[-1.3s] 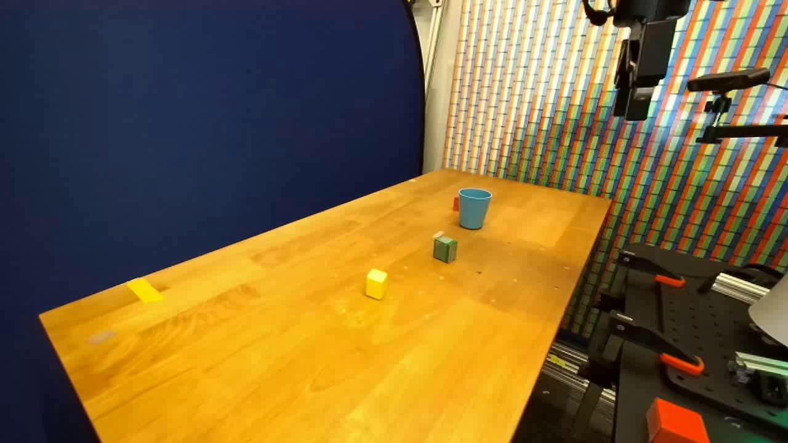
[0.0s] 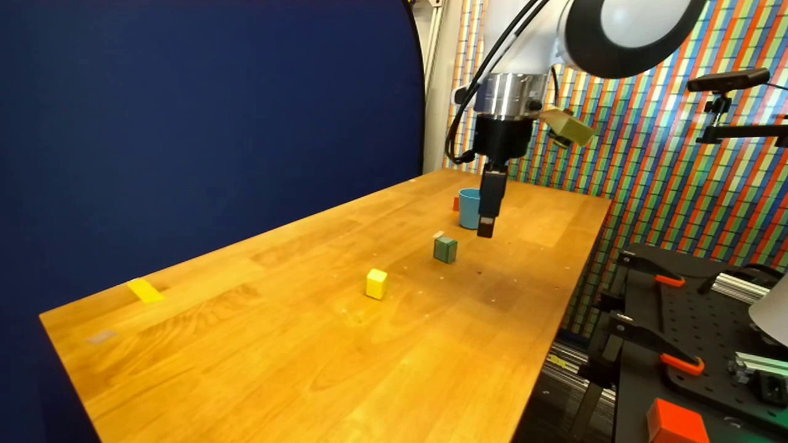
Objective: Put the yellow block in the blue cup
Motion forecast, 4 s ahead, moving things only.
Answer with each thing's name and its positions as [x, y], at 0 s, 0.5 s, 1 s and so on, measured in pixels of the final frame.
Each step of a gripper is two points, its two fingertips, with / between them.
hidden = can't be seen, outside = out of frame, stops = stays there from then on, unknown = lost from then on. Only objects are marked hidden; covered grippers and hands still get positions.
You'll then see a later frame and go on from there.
yellow block: [376, 284] [376, 284] [376, 284] [377, 282] [389, 263] [419, 217] [448, 178] hidden hidden
gripper: [486, 213]/[484, 236] [428, 253]/[420, 278] [394, 273]/[381, 298] [369, 282]/[360, 298] [384, 263]/[377, 272] [414, 215]/[407, 223] [445, 177]/[438, 185] [467, 174]/[459, 180] [477, 169]/[462, 180]

